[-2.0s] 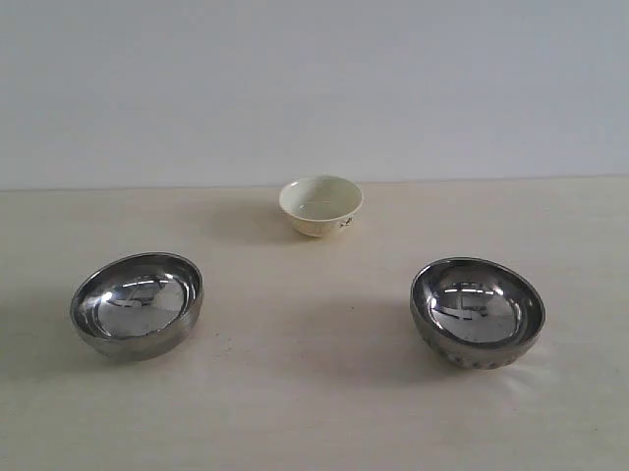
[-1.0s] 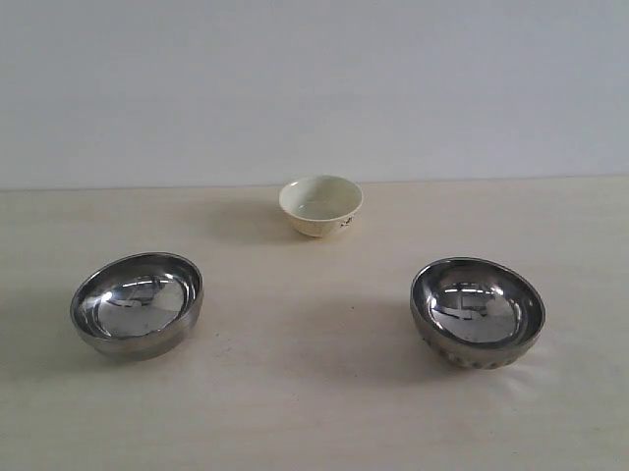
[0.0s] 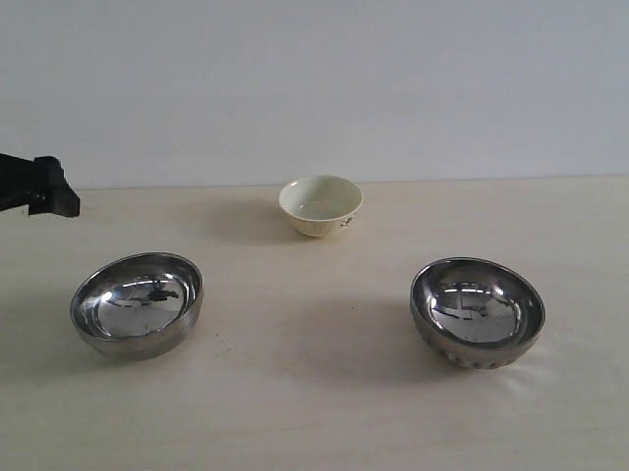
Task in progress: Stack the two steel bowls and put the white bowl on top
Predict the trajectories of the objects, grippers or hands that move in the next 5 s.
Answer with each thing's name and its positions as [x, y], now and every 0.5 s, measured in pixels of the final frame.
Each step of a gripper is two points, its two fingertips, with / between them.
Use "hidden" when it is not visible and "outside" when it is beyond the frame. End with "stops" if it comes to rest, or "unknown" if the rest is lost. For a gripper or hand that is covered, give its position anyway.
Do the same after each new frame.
smooth steel bowl: [137, 305] [137, 305] [137, 305] [140, 307] [145, 310] [193, 319] [253, 329] [301, 338] stops
robot's left gripper: outside/[73, 207] [62, 263]/[130, 276] [74, 292]/[137, 310] [84, 319]/[134, 329] [111, 313]/[119, 313] [184, 277]/[190, 277] [261, 299]/[266, 299] [273, 332]/[279, 333] [252, 301]/[296, 310] [227, 162]/[233, 164] [99, 66]/[103, 67]

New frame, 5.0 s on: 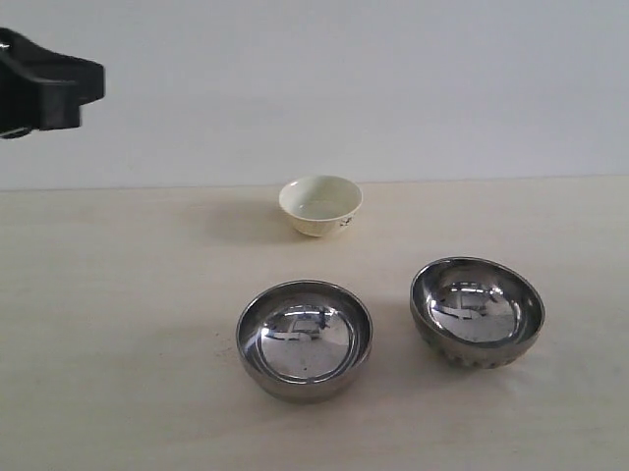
robot's left gripper: [82, 65]/[86, 66] outside outside stops

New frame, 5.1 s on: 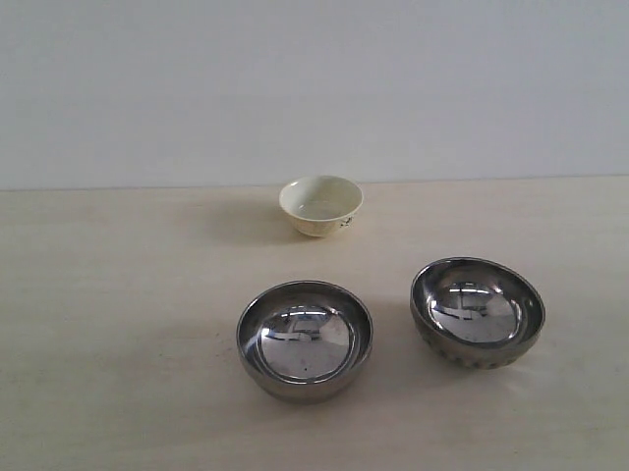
dimpled steel bowl: [478, 313] [478, 313] [478, 313] [477, 305] [474, 286] [440, 235] [353, 264] [315, 311] [312, 333] [311, 335] [310, 338]
robot's right gripper: outside outside [511, 290]/[577, 280] [498, 326]/[531, 322] [507, 304]/[512, 304] [497, 212]/[501, 212] [360, 251]/[364, 251] [359, 306]/[363, 306] [335, 303]/[376, 299] [313, 273]/[317, 272] [320, 329]/[320, 329]

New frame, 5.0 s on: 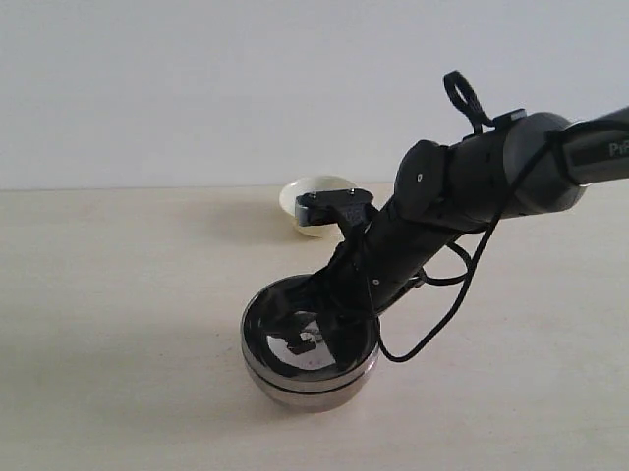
white ceramic bowl: [320, 206] [320, 206] [320, 206] [320, 206] [320, 206] [323, 205] [323, 201] [319, 142] [319, 163] [321, 282] [318, 311]
robot's right gripper: [319, 327]/[320, 327] [318, 319]/[318, 319] [292, 175]/[303, 173] [334, 163]/[387, 166] [326, 170]/[371, 178] [338, 205]/[372, 210] [352, 213]/[353, 213] [344, 125]/[345, 125] [365, 142]/[366, 142] [356, 275]/[357, 275] [350, 295]/[351, 295]

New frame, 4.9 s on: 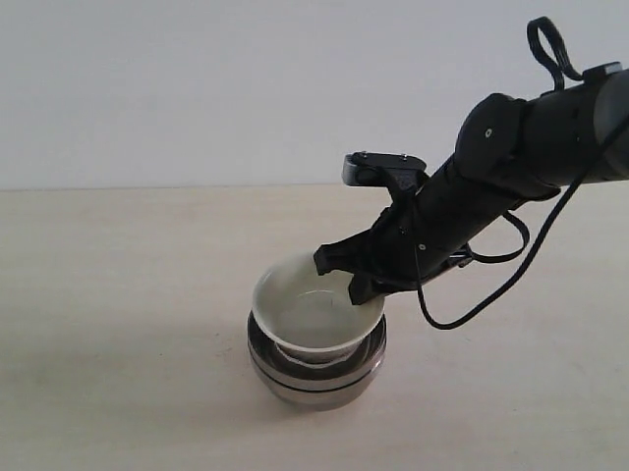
white ceramic bowl: [318, 308] [313, 330] stops
robot's right gripper: [353, 295]/[354, 295] [318, 295]/[359, 293] [310, 282]/[310, 282] [314, 345]/[314, 345] [313, 343]/[313, 343] [320, 180]/[320, 180] [499, 206]/[499, 206] outside outside outside outside

